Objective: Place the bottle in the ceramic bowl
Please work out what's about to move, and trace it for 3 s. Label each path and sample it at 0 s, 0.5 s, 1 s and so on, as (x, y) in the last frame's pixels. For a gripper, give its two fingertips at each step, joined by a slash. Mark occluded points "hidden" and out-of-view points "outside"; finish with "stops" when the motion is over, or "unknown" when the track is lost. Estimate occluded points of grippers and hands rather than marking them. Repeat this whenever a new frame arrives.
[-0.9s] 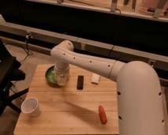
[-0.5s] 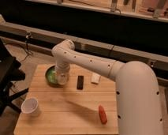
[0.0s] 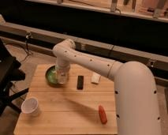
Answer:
robot's right gripper: (64, 79)/(62, 79) (64, 78)/(62, 78) (64, 78)/(62, 78) (66, 78)/(60, 78) (67, 77)/(59, 77) (69, 77)/(57, 77) (69, 77)/(57, 76)

